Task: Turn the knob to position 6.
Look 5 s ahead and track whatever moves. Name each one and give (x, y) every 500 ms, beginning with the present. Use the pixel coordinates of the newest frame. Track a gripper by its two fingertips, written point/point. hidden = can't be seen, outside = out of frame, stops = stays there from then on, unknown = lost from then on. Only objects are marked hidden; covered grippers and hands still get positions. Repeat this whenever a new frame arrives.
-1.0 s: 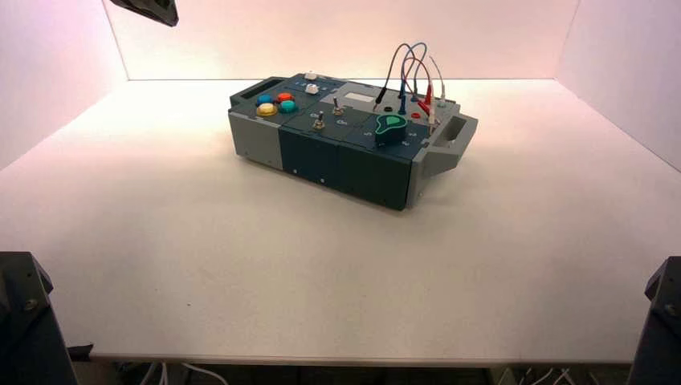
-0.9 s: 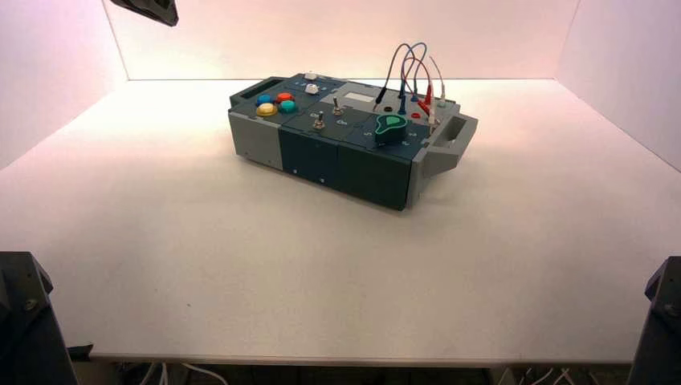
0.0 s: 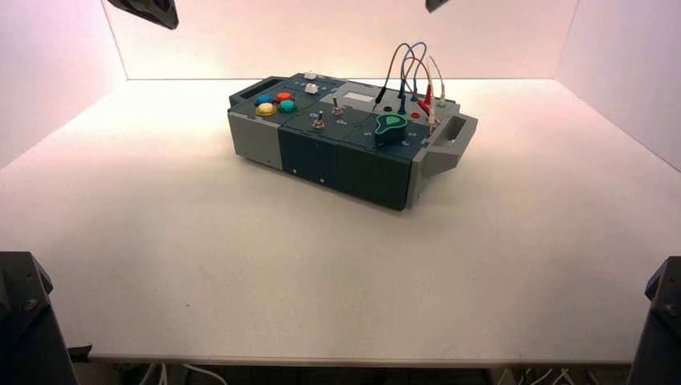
robot's left gripper: (165, 12)/(165, 12) (169, 29)/(169, 29) (170, 31)/(170, 31) (173, 35)/(173, 35) (173, 34)/(173, 34) (173, 34)/(173, 34) (173, 34)/(173, 34) (173, 34)/(173, 34) (174, 35)/(174, 35) (173, 34)/(173, 34) (196, 27)/(196, 27)
robot's right gripper: outside (453, 67)/(453, 67) (433, 110)/(433, 110) (421, 129)/(421, 129) (403, 132)/(403, 132) (383, 134)/(383, 134) (370, 116)/(370, 116) (363, 108)/(363, 108) (364, 106)/(364, 106) (368, 105)/(369, 105) (371, 105)/(372, 105)

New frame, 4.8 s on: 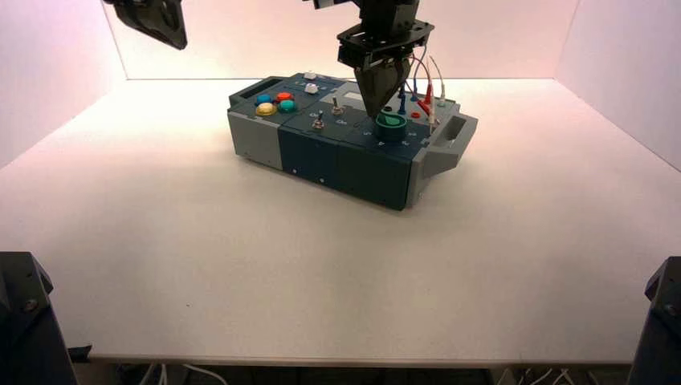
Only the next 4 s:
robot's left gripper: (177, 34)/(177, 34) (210, 24)/(210, 24) outside stops
robot's right gripper: (370, 105)/(370, 105) (373, 106)/(373, 106) (376, 104)/(376, 104) (378, 100)/(378, 100) (387, 90)/(387, 90) (396, 90)/(396, 90) (390, 100)/(390, 100) (391, 97)/(391, 97) (409, 69)/(409, 69)

